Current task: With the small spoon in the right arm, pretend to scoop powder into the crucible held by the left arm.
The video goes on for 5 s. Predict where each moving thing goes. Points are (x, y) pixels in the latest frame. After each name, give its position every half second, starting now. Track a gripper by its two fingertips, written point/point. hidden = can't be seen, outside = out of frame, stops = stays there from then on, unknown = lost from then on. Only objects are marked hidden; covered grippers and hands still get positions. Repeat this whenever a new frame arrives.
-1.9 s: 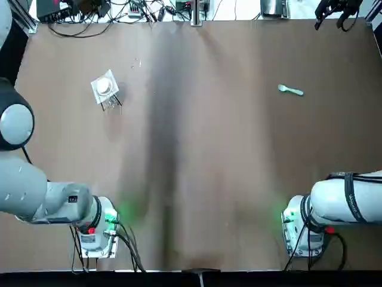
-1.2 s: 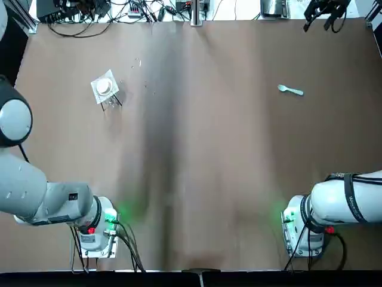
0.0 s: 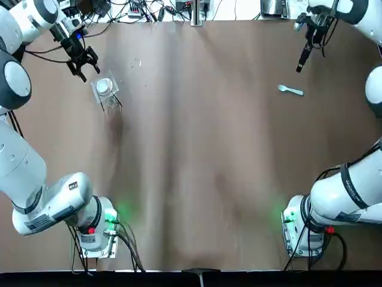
small white crucible: (103, 85) (103, 85) (103, 85) (104, 85) (104, 85) (110, 77) (125, 68) (146, 64) (165, 63) (169, 64) (169, 64)
small pale green spoon: (290, 90) (290, 90) (290, 90) (290, 90) (290, 90) (290, 90) (290, 90) (287, 89) (262, 95) (237, 98) (219, 107)
left gripper: (85, 81)/(98, 73) (89, 87)/(100, 79) (93, 91)/(102, 84) (95, 90)/(101, 86) (97, 89)/(100, 87) (105, 82)/(107, 80) (120, 73)/(122, 71) (142, 70)/(144, 67) (160, 70)/(163, 67) (164, 71)/(166, 68) (164, 71)/(167, 68)
right gripper: (298, 72)/(301, 65) (299, 84)/(302, 77) (301, 95)/(302, 88) (298, 97)/(300, 89) (296, 99)/(298, 90) (295, 97)/(297, 91) (295, 95)/(297, 91) (292, 94)/(294, 90) (265, 100)/(267, 97) (238, 103)/(241, 100) (220, 112)/(224, 110)

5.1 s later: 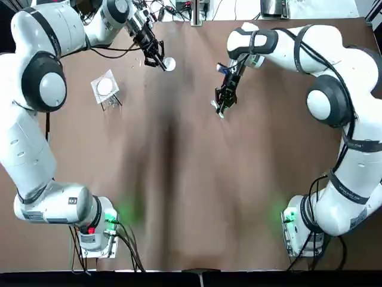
small white crucible: (169, 64) (172, 64) (180, 66) (188, 68) (195, 69) (195, 68) (194, 66) (194, 64) (184, 61) (159, 54) (135, 53)
small pale green spoon: (217, 109) (219, 98) (218, 76) (212, 60) (203, 61) (200, 63) (202, 62) (204, 61) (215, 63) (241, 72) (266, 80)
left gripper: (164, 71)/(167, 68) (167, 71)/(169, 68) (175, 72)/(177, 69) (184, 74)/(186, 71) (190, 76)/(193, 73) (190, 74)/(193, 71) (190, 73)/(192, 70) (189, 71)/(191, 68) (179, 67)/(181, 64) (155, 60)/(157, 57) (130, 58)/(133, 56)
right gripper: (218, 113)/(221, 111) (219, 102)/(223, 101) (218, 81)/(222, 80) (213, 66)/(217, 65) (201, 66)/(205, 67) (196, 69)/(200, 72) (197, 67)/(200, 71) (198, 66)/(201, 69) (211, 68)/(214, 71) (240, 76)/(243, 75) (268, 84)/(270, 81)

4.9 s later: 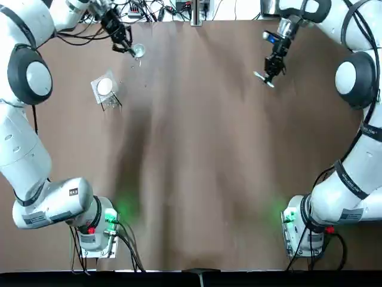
small white crucible: (138, 51) (118, 64) (107, 77) (104, 83) stops
small pale green spoon: (264, 80) (280, 84) (286, 85) (292, 85) stops
left gripper: (133, 57)/(135, 54) (113, 70)/(116, 67) (102, 82)/(105, 80) (98, 88)/(100, 85) (97, 91)/(101, 87) (91, 71)/(102, 68) (85, 51)/(103, 48) (95, 25)/(115, 24) (83, 16)/(104, 13) (77, 18)/(99, 15) (73, 19)/(95, 17)
right gripper: (265, 83)/(268, 81) (284, 88)/(286, 84) (292, 90)/(294, 85) (298, 89)/(299, 85) (296, 90)/(297, 85) (295, 85)/(297, 78) (294, 79)/(296, 71) (294, 65)/(301, 59) (298, 48)/(313, 45) (310, 26)/(329, 23) (316, 13)/(338, 9)

